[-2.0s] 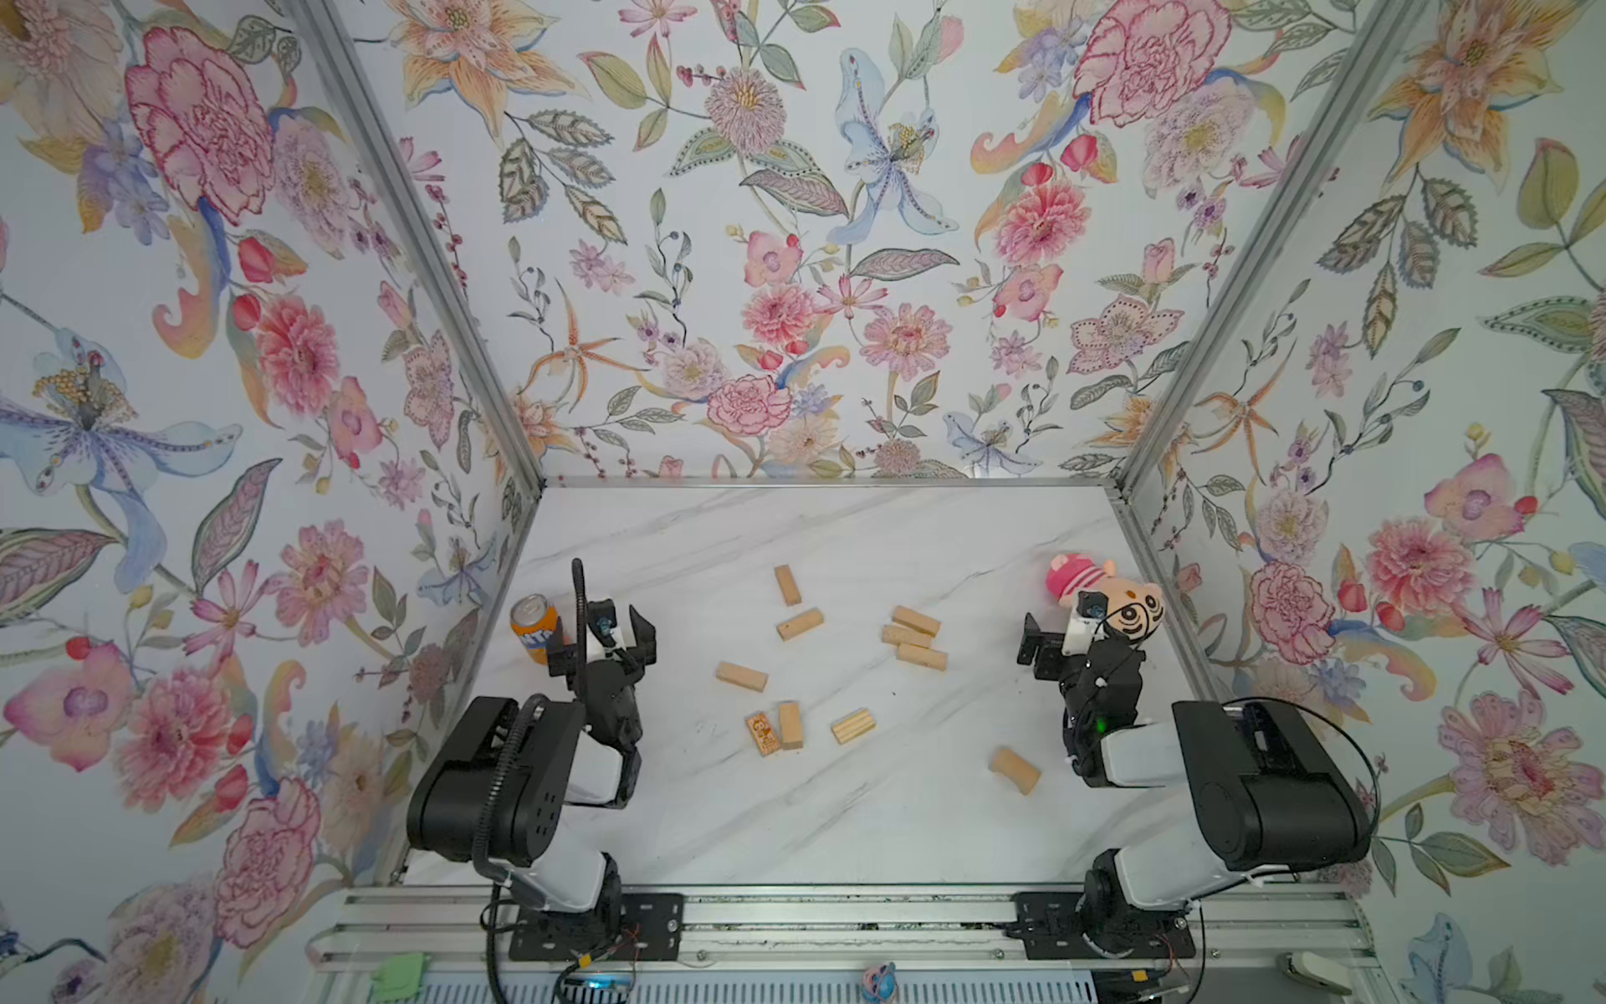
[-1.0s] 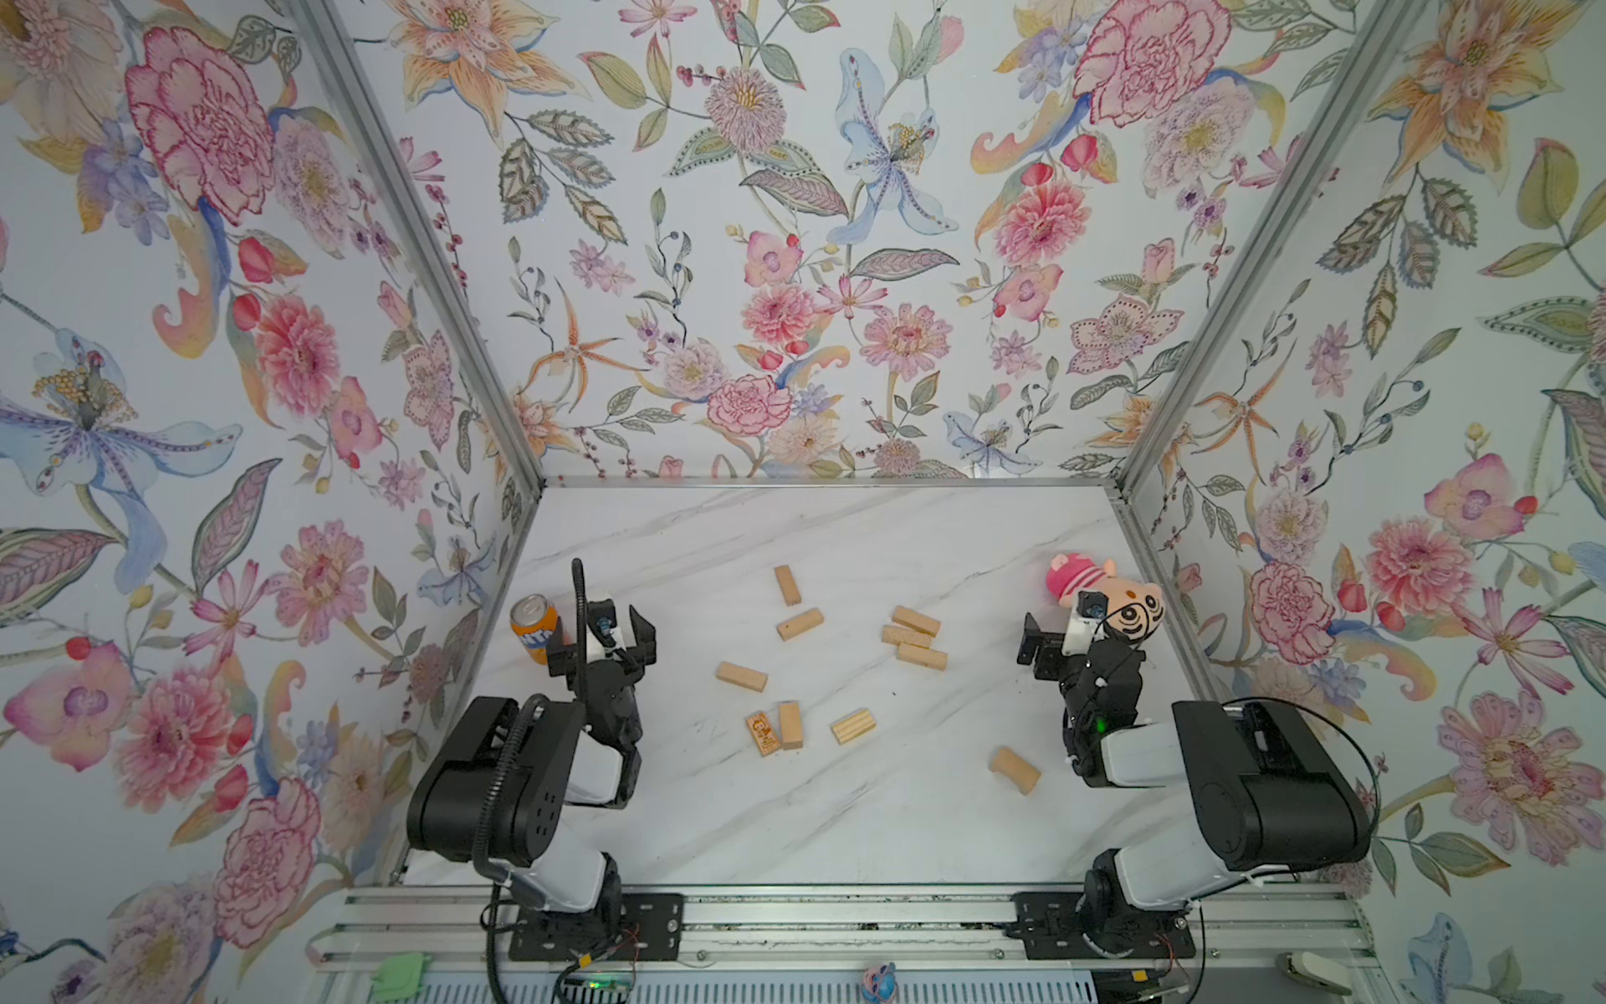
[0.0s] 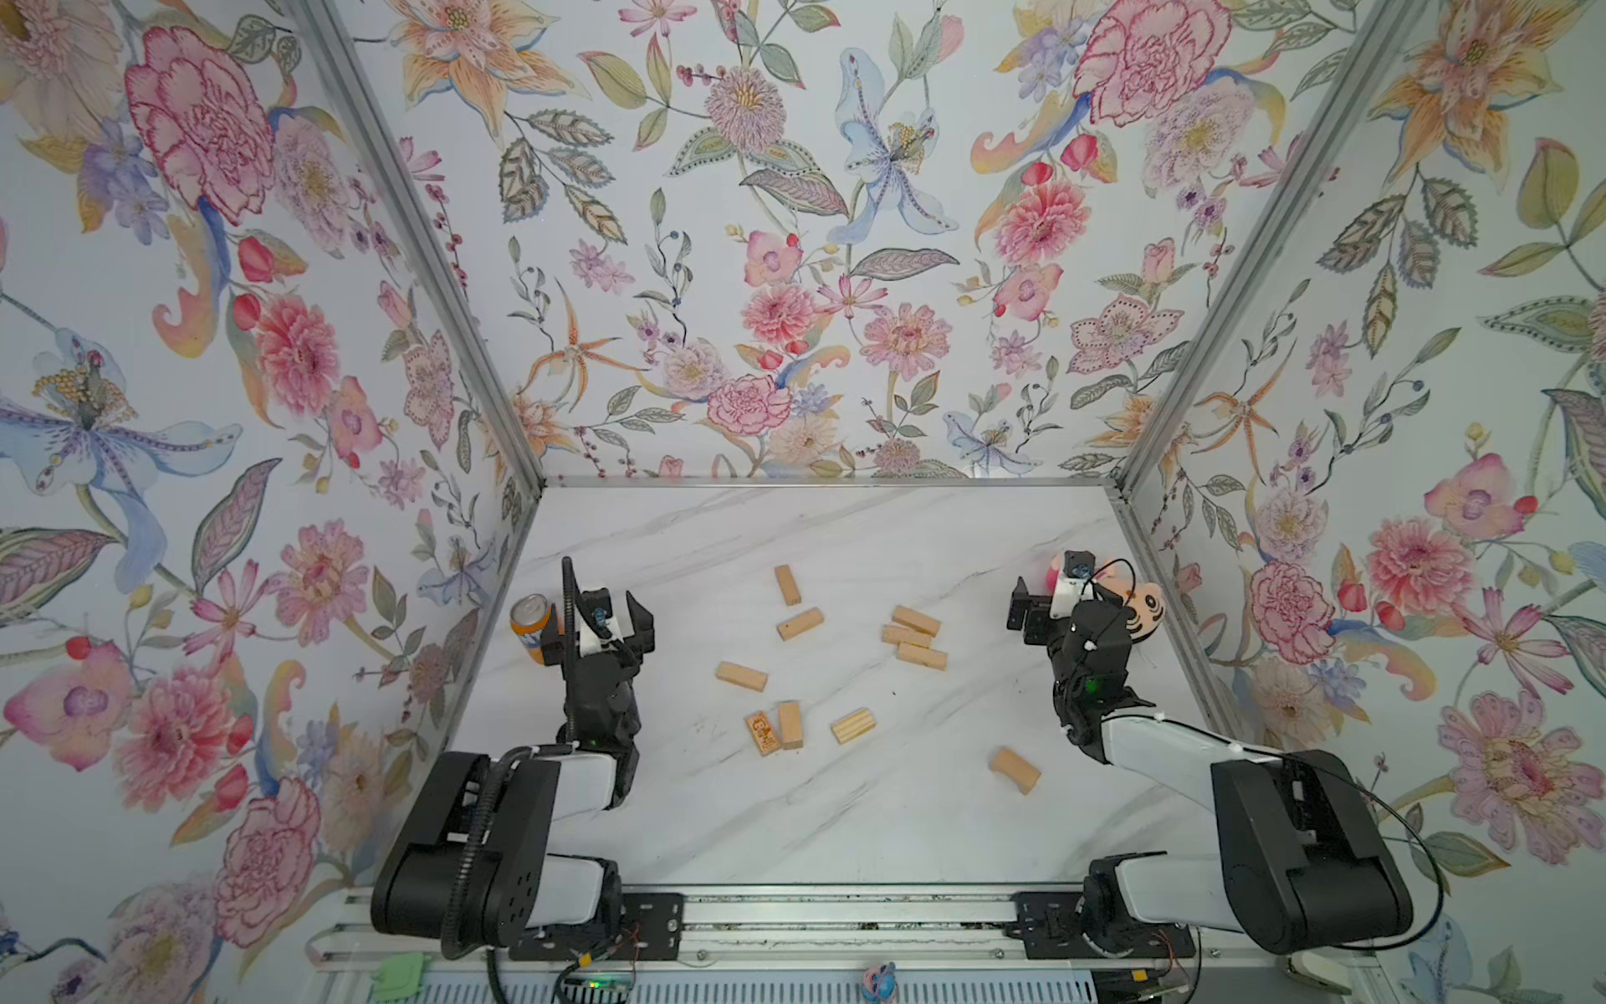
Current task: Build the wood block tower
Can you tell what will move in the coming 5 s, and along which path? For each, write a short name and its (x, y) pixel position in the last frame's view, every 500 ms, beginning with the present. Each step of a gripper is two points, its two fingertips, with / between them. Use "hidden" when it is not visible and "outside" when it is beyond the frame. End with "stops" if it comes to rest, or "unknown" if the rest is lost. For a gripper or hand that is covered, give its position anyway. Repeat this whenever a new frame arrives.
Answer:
plain wood block: (798, 622) (798, 622) (798, 622) (798, 622) (798, 622) (798, 622) (800, 630) (803, 637) (818, 634) (838, 629) (855, 625)
robot's left gripper: (558, 607)/(628, 595) (649, 590)/(720, 594) (711, 651)/(781, 668) (704, 667)/(775, 683) stops
robot's right gripper: (1022, 582)/(1089, 585) (957, 578)/(1015, 569) (862, 601)/(903, 584) (808, 588)/(840, 574) (798, 589)/(821, 581) (790, 605)/(810, 598) (803, 616)/(822, 610) (811, 622)/(852, 610) (781, 636)/(814, 623) (799, 638)/(812, 632) (843, 622)/(856, 619)

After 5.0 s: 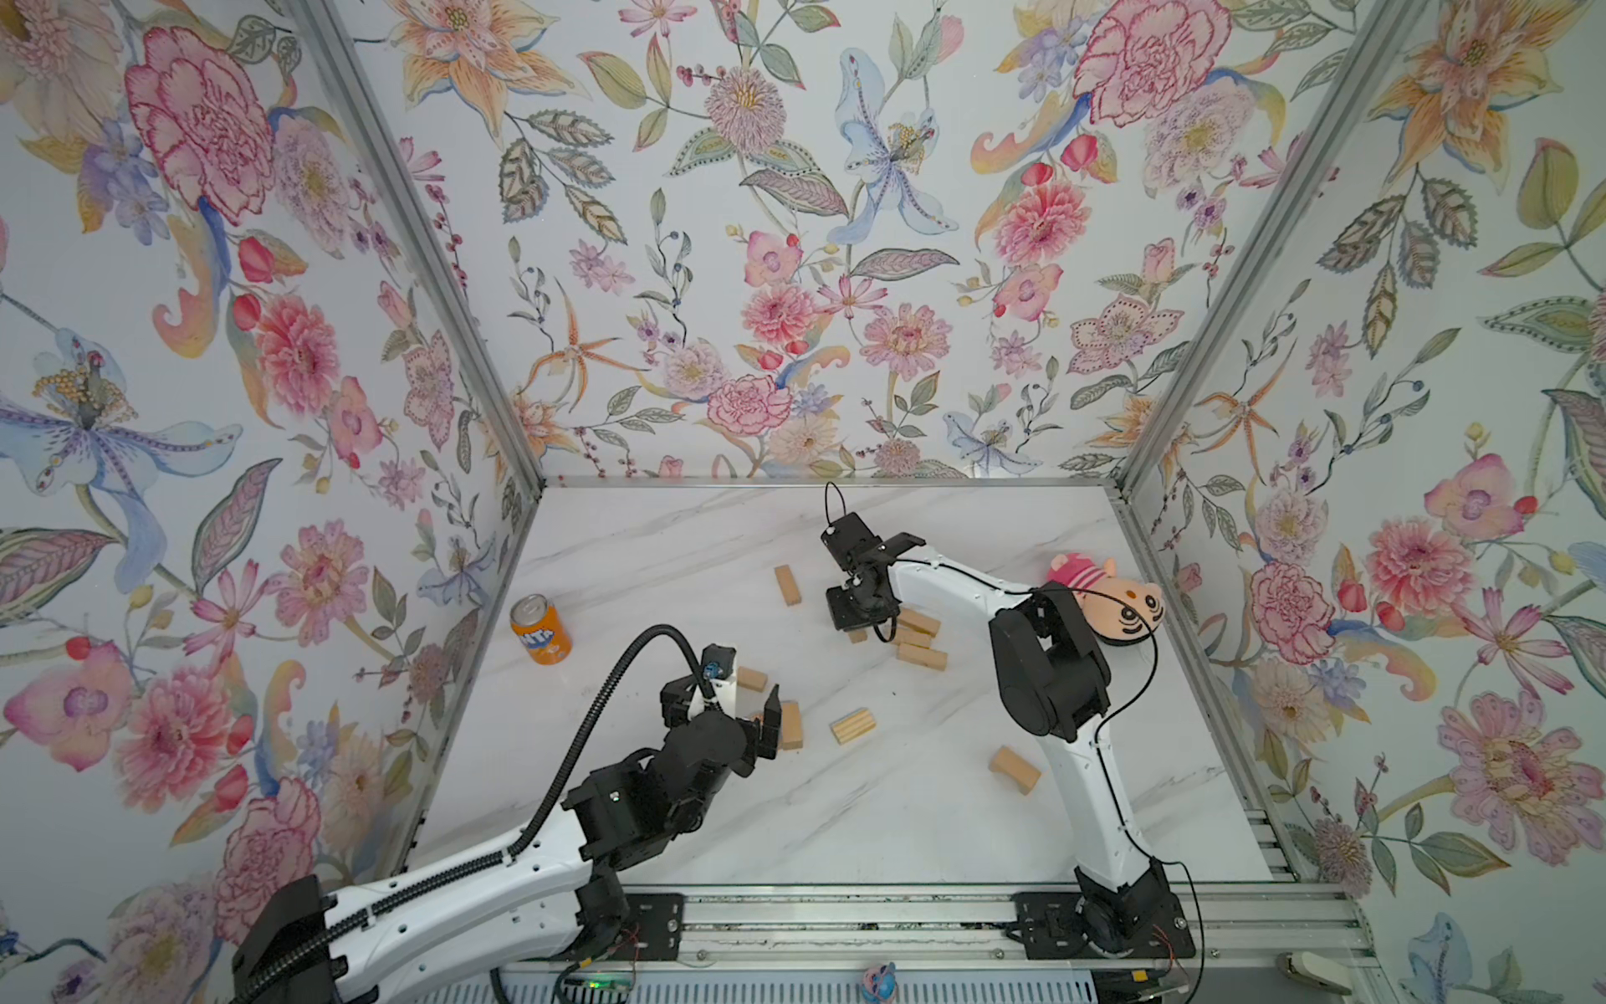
plain wood block: (916, 620) (916, 620) (916, 620) (916, 620) (916, 620) (916, 620) hidden hidden hidden (949, 627) (947, 627)
robot's left gripper: (707, 673)/(777, 690) (706, 669)/(777, 685) (727, 679)/(793, 704) (761, 703)/(820, 740) (782, 702)/(839, 741) (787, 695)/(846, 732) (779, 685)/(840, 720) (770, 687)/(832, 722) (773, 686)/(835, 720) (810, 690)/(869, 728) (811, 688)/(870, 725)
robot's right gripper: (843, 622)/(856, 619) (833, 626)/(847, 624) (824, 627)/(844, 626) (825, 618)/(858, 616) (914, 642)/(947, 643) (909, 623)/(935, 623) (868, 619)/(888, 617) (880, 625)/(899, 623) (898, 620)/(927, 617) (953, 622)/(987, 624) (945, 629)/(977, 633)

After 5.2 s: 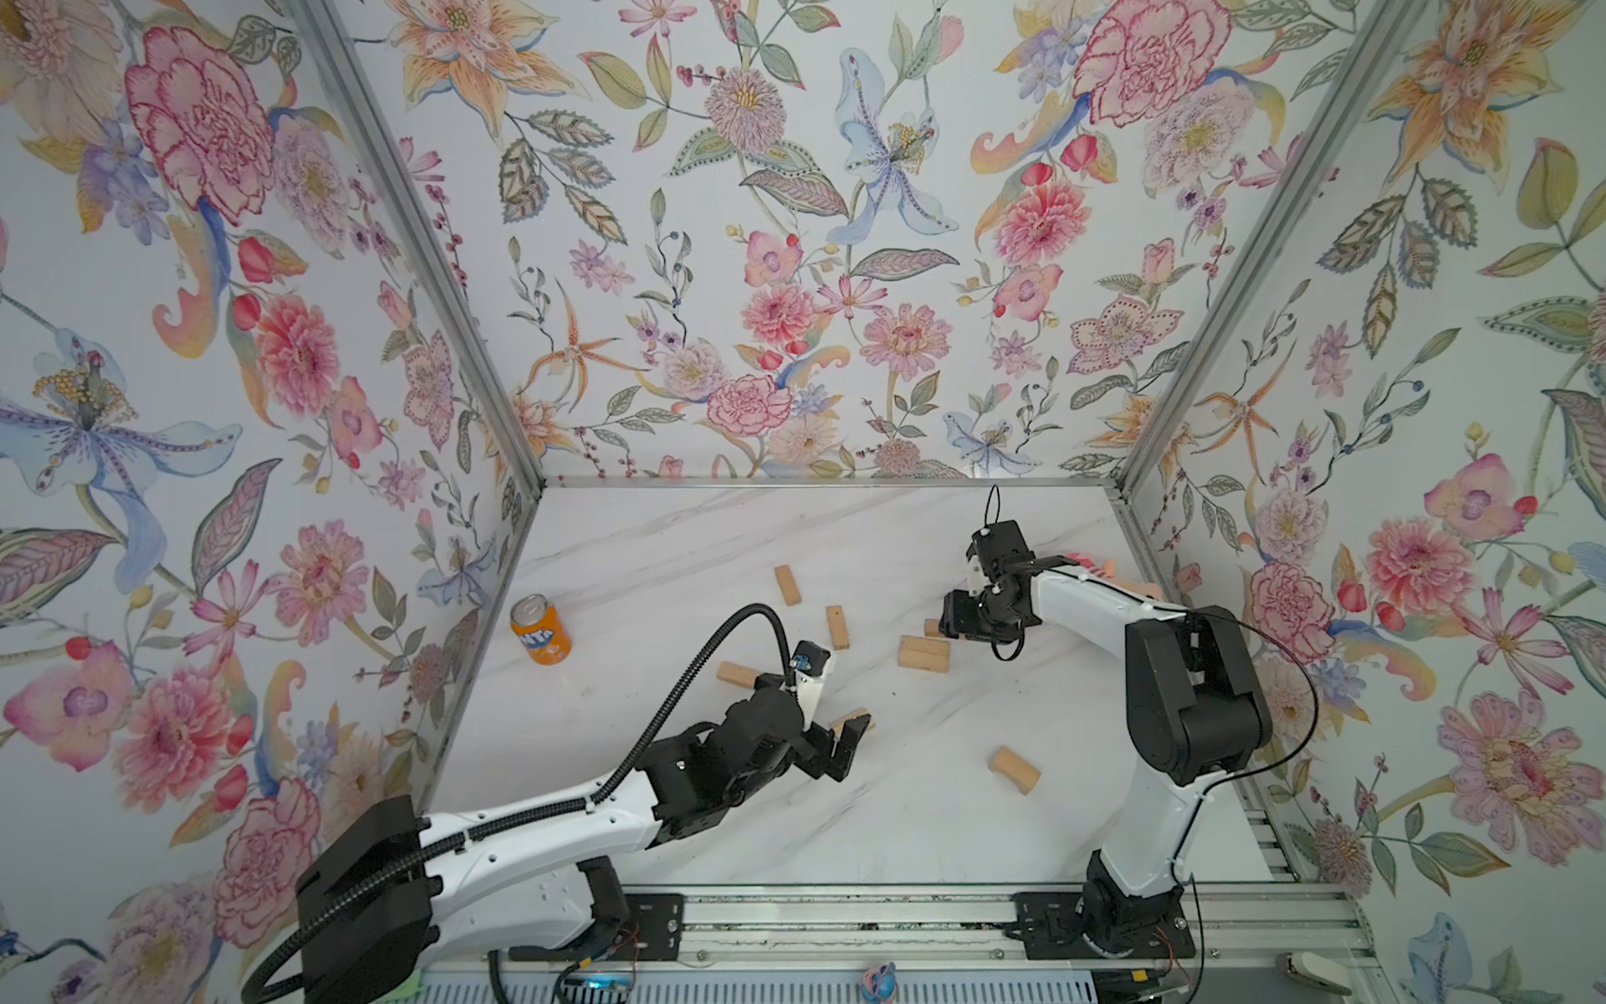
plain wood block: (946, 627) (926, 627) hidden (918, 627) (918, 627) (918, 627) (921, 625) (916, 615) (886, 608) (864, 619) (865, 622)
robot's left gripper: (809, 684)/(869, 721) (797, 683)/(858, 719) (792, 682)/(853, 718) (783, 681)/(844, 716) (785, 687)/(846, 724) (788, 689)/(847, 728) (790, 686)/(849, 727) (789, 687)/(848, 727) (766, 682)/(829, 719) (748, 686)/(812, 720) (748, 686)/(811, 721)
robot's right gripper: (940, 629)/(971, 633) (913, 630)/(944, 633) (884, 645)/(915, 645) (902, 610)/(934, 608) (912, 622)/(940, 610) (905, 633)/(935, 615) (904, 627)/(929, 612) (907, 613)/(919, 608) (873, 603)/(885, 601) (855, 618)/(868, 616) (856, 620)/(868, 619)

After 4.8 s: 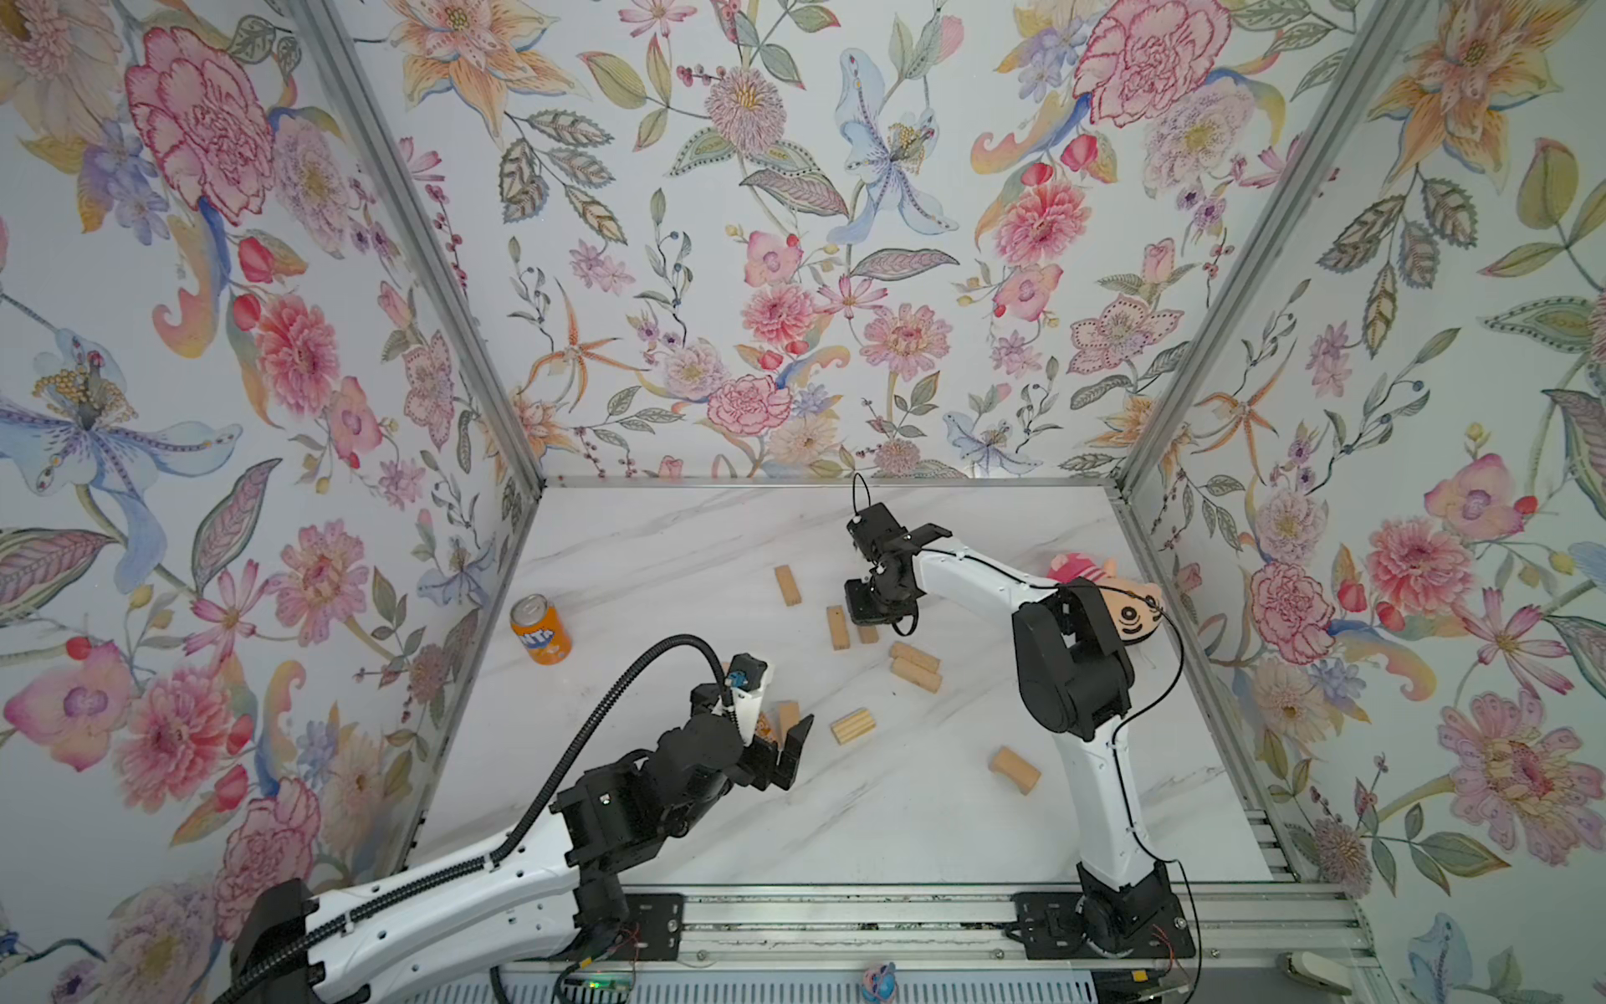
robot's right gripper: (856, 619)/(868, 618) (854, 619)/(867, 618) (854, 620)/(866, 619) (851, 622)/(863, 620) (851, 622)/(864, 621) (843, 623)/(870, 621) (856, 613)/(890, 610) (825, 612)/(882, 606) (821, 633)/(876, 625) stops

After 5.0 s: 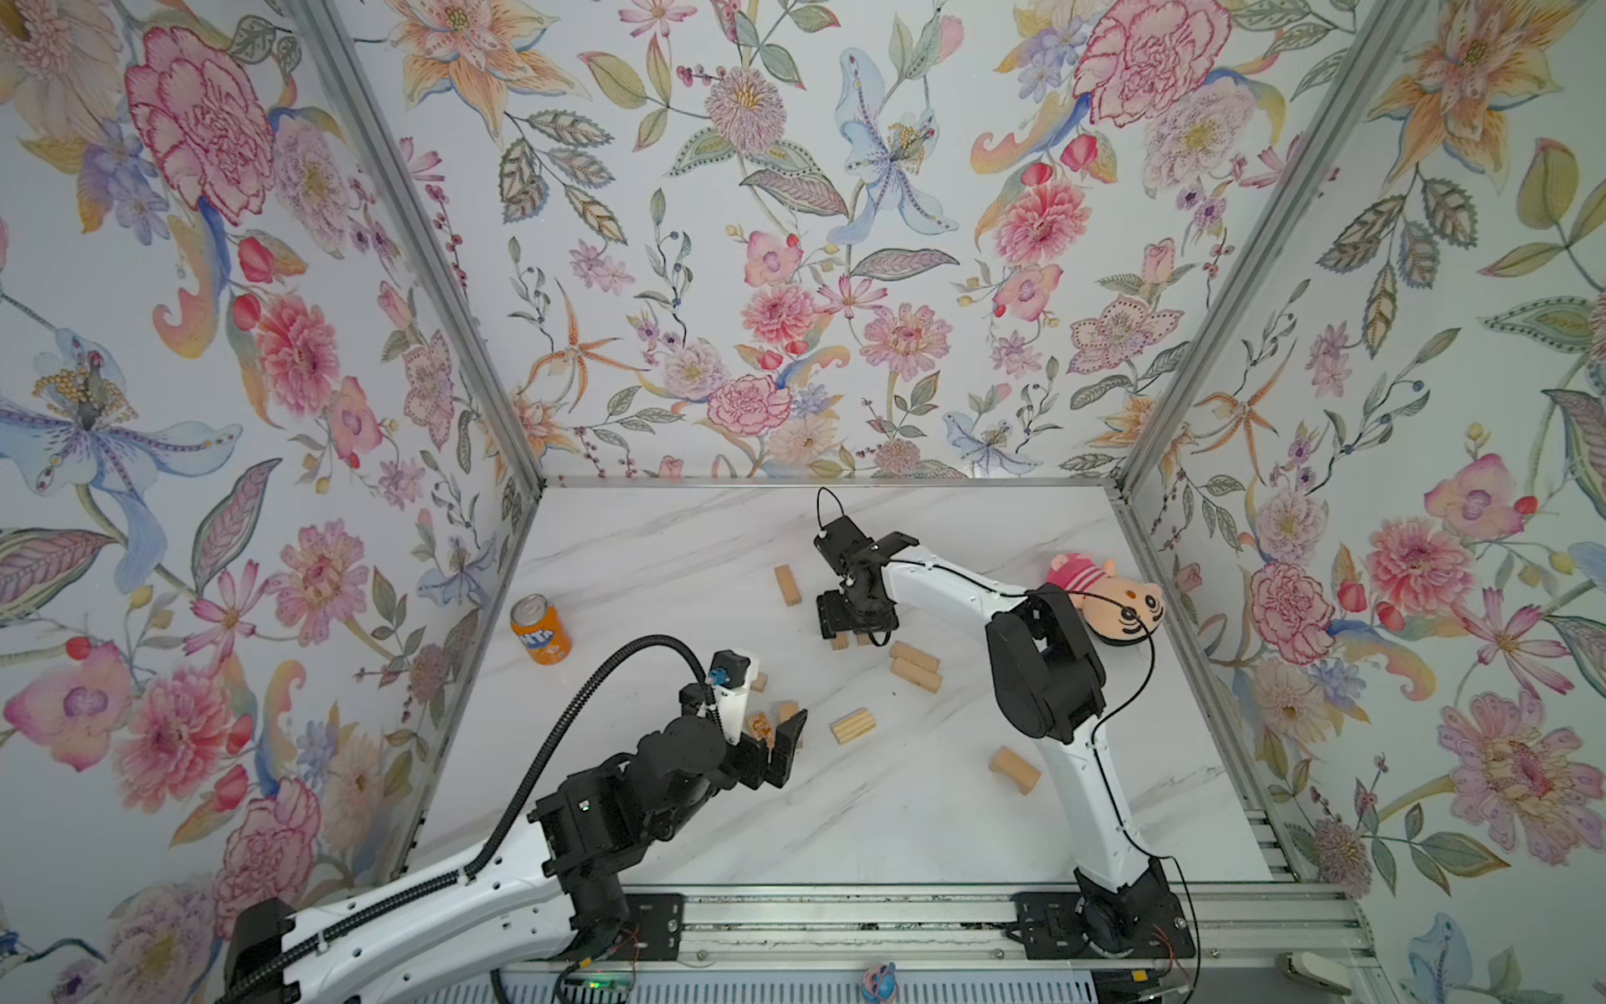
robot's left gripper: (741, 684)/(806, 716) (741, 683)/(806, 715) (743, 687)/(808, 719) (770, 682)/(834, 715) (797, 682)/(859, 719) (802, 676)/(862, 718) (800, 679)/(859, 724) stops
robot's right gripper: (827, 631)/(869, 625) (829, 630)/(869, 625) (825, 618)/(873, 611) (891, 646)/(949, 645) (889, 659)/(944, 669) (884, 658)/(940, 677) (889, 669)/(945, 688) (892, 665)/(945, 684) (891, 668)/(939, 684) (889, 673)/(935, 684) (865, 653)/(913, 658)

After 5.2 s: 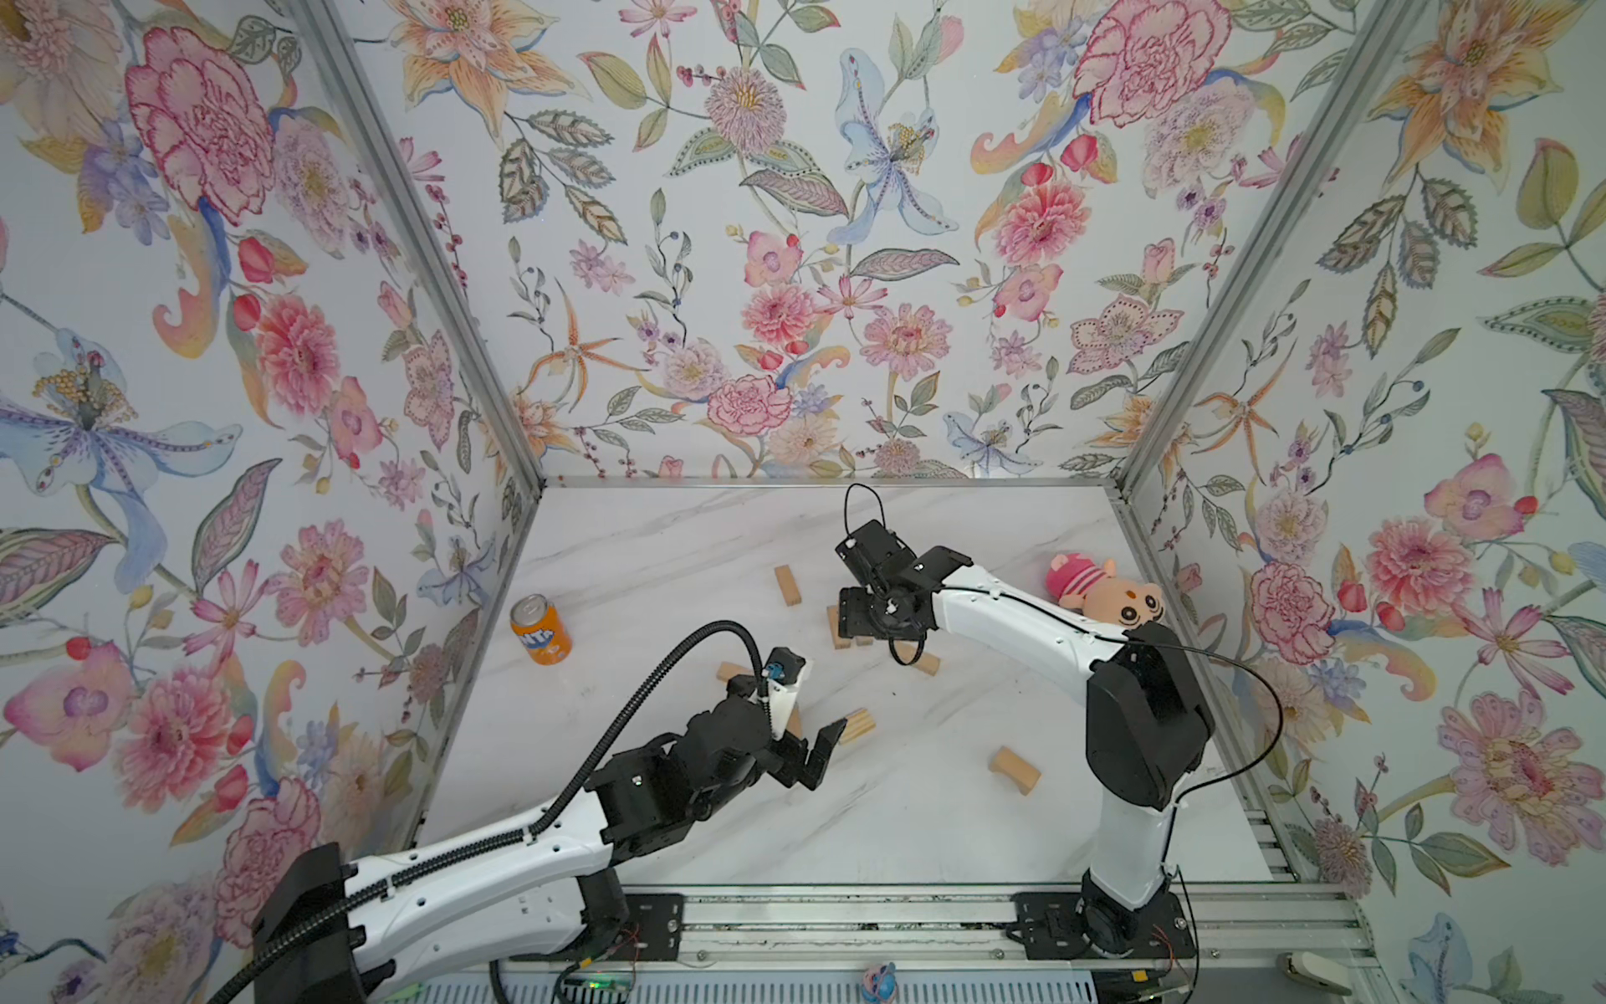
robot's left gripper: (783, 682)/(844, 723) (777, 676)/(840, 714) (769, 670)/(832, 705) (763, 666)/(827, 699) (763, 667)/(826, 700) (765, 666)/(828, 698) (764, 666)/(827, 698) (802, 710)/(861, 755) (800, 733)/(860, 779) (785, 721)/(848, 761) (772, 708)/(837, 749)
robot's right gripper: (848, 622)/(896, 625) (834, 619)/(878, 617) (825, 611)/(868, 607) (823, 607)/(866, 602) (824, 612)/(866, 606) (821, 615)/(875, 604) (838, 569)/(900, 561) (904, 650)/(970, 652) (934, 676)/(1002, 683) (922, 674)/(987, 684) (912, 649)/(972, 667)

